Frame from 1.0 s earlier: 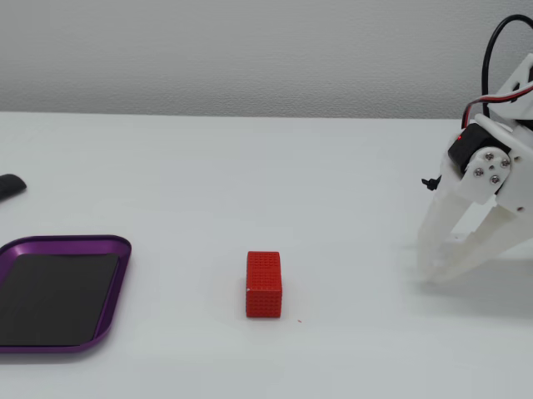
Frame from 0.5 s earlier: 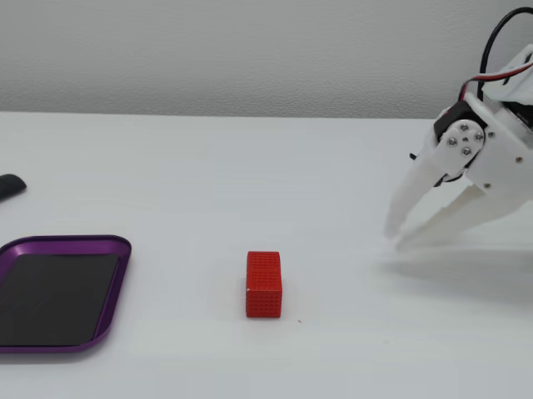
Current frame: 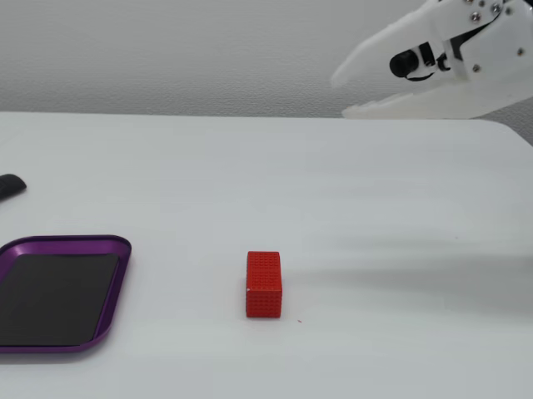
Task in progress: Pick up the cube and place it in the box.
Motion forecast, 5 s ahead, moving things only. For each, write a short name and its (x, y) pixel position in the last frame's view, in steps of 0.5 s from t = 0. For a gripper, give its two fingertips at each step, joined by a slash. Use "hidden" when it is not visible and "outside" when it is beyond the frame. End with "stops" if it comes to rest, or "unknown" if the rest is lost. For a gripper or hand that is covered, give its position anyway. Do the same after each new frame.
red block: (264, 284) (264, 284) (264, 284) (245, 257) (192, 208) (38, 124) (18, 221) (13, 239) (0, 296) stops
white robot gripper: (332, 84)/(343, 114) (271, 183)/(327, 202) (210, 283)/(311, 290) (204, 260)/(276, 267) (161, 211)/(211, 224) (4, 114)/(56, 152) (0, 211)/(38, 238) (0, 219)/(38, 245) (0, 233)/(49, 255) outside outside

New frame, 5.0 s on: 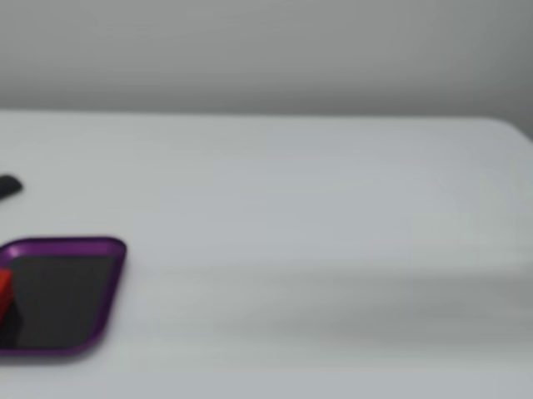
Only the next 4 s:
white robot gripper: outside outside (351, 216)/(384, 241) (379, 233)/(402, 252) (418, 261)/(425, 267) stops

